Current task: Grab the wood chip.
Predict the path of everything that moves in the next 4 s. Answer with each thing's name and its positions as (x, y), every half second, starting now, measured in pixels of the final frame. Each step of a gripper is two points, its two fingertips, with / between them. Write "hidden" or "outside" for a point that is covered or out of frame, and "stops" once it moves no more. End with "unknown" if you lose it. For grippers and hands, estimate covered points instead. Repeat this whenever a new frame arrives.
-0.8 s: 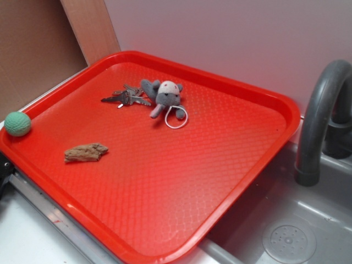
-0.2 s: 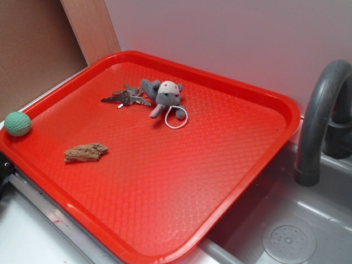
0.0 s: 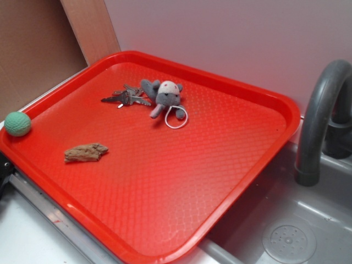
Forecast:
brown wood chip: (85, 153) (85, 153) (85, 153) (85, 153) (85, 153) (85, 153) (80, 150) (69, 132) (48, 52)
black robot gripper: outside outside outside (12, 120)/(18, 84) (40, 145)/(49, 110) (69, 171)/(80, 136) (70, 169)/(79, 141) (63, 146)/(68, 126) (46, 61)/(48, 46)

